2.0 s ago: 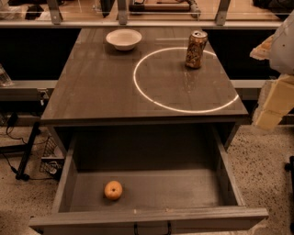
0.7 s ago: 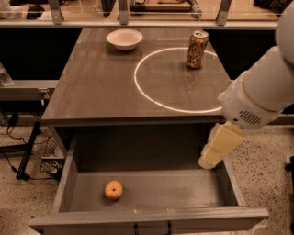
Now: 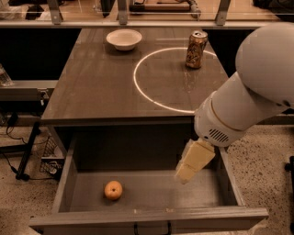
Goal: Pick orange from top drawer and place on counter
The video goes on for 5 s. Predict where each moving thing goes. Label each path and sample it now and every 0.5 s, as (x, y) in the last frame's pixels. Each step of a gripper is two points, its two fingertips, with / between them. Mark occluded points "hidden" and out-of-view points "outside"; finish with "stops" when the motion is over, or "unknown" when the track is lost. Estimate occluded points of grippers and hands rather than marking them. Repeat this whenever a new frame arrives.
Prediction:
orange: (113, 190) (113, 190) (113, 190) (113, 190) (113, 190) (113, 190) hidden (113, 189) (114, 187) (116, 178) (118, 168)
robot gripper: (180, 180)/(195, 114) (165, 192)/(183, 130) (152, 201)/(172, 145) (134, 203)/(156, 154) (122, 200)/(143, 158) (109, 201)/(128, 163) (100, 202)/(119, 167) (99, 200)/(116, 171) (107, 190)/(115, 177) (107, 181)/(116, 168) (107, 172)/(117, 159)

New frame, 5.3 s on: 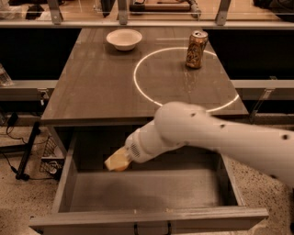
orange: (119, 162) (155, 145) (151, 146) (161, 123) (165, 92) (162, 89) (158, 82) (146, 79) (136, 79) (127, 80) (124, 82)
robot gripper: (107, 167)/(117, 153) (144, 151)/(152, 137) (140, 152)/(149, 137) (149, 132)/(157, 115) (153, 102)/(162, 84) (150, 99)/(159, 81) (145, 92)/(154, 74) (135, 87)/(143, 72) (126, 86)/(134, 72) (118, 87)/(126, 73) (112, 90)/(124, 73)

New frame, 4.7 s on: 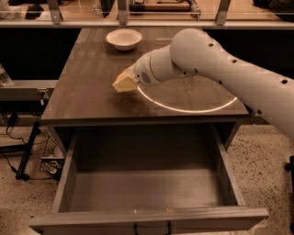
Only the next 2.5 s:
orange: (124, 81) (123, 83) (127, 82) (129, 84) (129, 86) (129, 87)
robot gripper: (115, 88)/(124, 73) (110, 92)/(124, 72) (104, 101)/(130, 67) (104, 100)/(131, 65) (114, 90)/(140, 54) (125, 80)/(149, 44)

